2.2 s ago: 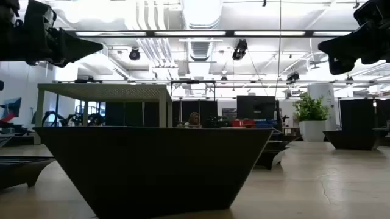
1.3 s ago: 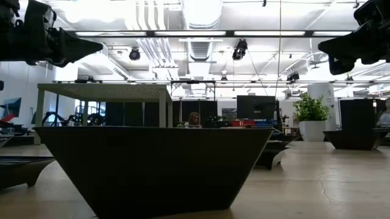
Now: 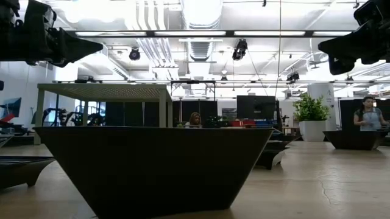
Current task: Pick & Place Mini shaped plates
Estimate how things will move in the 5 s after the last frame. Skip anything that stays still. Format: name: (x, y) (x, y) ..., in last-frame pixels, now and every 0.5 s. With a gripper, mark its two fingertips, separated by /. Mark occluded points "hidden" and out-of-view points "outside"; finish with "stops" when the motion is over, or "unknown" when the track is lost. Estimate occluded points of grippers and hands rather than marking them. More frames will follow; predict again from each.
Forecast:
robot's left gripper: (101, 51)/(101, 51) (101, 51)/(101, 51) (101, 51)/(101, 51) (101, 52)/(101, 52) (101, 50)/(101, 49) (101, 42)/(101, 42) (106, 67)/(106, 67) (93, 90)/(93, 90) (89, 103)/(89, 103) (88, 120)/(83, 119) (93, 135)/(91, 136)
robot's right gripper: (320, 47)/(320, 47) (320, 12)/(320, 12) (323, 2)/(322, 2) outside outside outside outside stops

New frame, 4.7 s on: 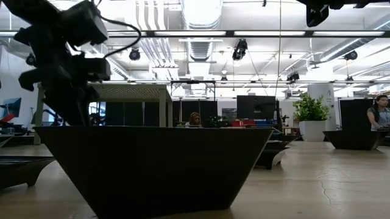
small black mini plate: hidden hidden hidden hidden hidden hidden (126, 85) (114, 79) (102, 74) (95, 80) (87, 83)
robot's left gripper: (86, 131)/(82, 130) (93, 137)/(91, 138) (89, 141)/(86, 142) (85, 144)/(81, 144) (80, 145)/(80, 145) (94, 124)/(94, 124) (126, 67)/(126, 67) (117, 55)/(117, 55) (91, 69)/(91, 69) (89, 77)/(89, 77) (85, 81)/(85, 81)

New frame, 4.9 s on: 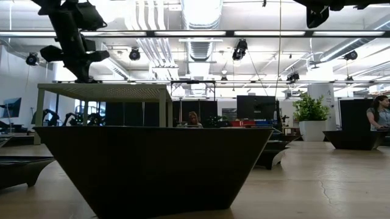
robot's left gripper: (85, 81)/(85, 81) (84, 82)/(84, 82) (81, 83)/(85, 83) (82, 72)/(86, 72) (87, 54)/(87, 54) (83, 39)/(83, 39) (26, 65)/(26, 65) outside outside outside (0, 123)/(2, 125)
robot's right gripper: outside outside outside outside (280, 1)/(280, 1) (279, 4)/(279, 4) stops

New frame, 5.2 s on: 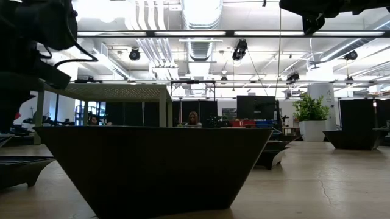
shallow black mini plate: hidden hidden hidden hidden (2, 150) (1, 147) (22, 115) (58, 91) (96, 71) hidden hidden
robot's left gripper: outside outside outside outside outside outside (36, 115)/(36, 115) (89, 57)/(89, 57) (112, 54)/(112, 54) (115, 73)/(115, 73) (117, 83)/(117, 83)

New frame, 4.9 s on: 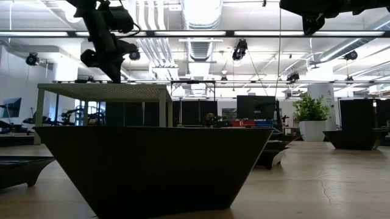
robot's left gripper: (117, 83)/(117, 83) (116, 83)/(116, 83) (116, 83)/(116, 83) (115, 80)/(119, 79) (118, 50)/(120, 48) (105, 47)/(105, 45) (93, 36)/(90, 32) (90, 32)/(87, 27) stops
robot's right gripper: (279, 4)/(279, 4) (279, 4)/(279, 4) (279, 3)/(279, 3) (279, 2)/(279, 2) (271, 3)/(271, 3) (259, 44)/(259, 44) (249, 86)/(249, 86) (244, 108)/(244, 108) (234, 116)/(238, 116) (241, 129)/(245, 129) (241, 131)/(244, 131)

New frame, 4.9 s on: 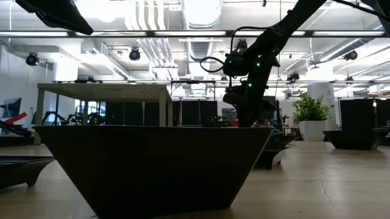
angular black mini dish: hidden hidden hidden hidden (195, 72) (172, 67) (158, 76) (157, 81) stops
robot's left gripper: (90, 30)/(86, 24) (90, 30)/(86, 24) (90, 30)/(86, 24) (90, 30)/(86, 24) (90, 28)/(87, 22) (91, 28)/(87, 22) (91, 27)/(87, 21) (91, 27)/(87, 21) (91, 27)/(87, 21) (91, 27)/(87, 22) (71, 27)/(62, 20)
robot's right gripper: (241, 131)/(244, 131) (238, 133)/(242, 133) (242, 135)/(242, 135) (231, 101)/(231, 101) (207, 69)/(207, 69) (182, 66)/(182, 66) (170, 77)/(170, 77) (171, 80)/(171, 80) (170, 80)/(171, 81) (174, 68)/(177, 70) (188, 12)/(188, 12)

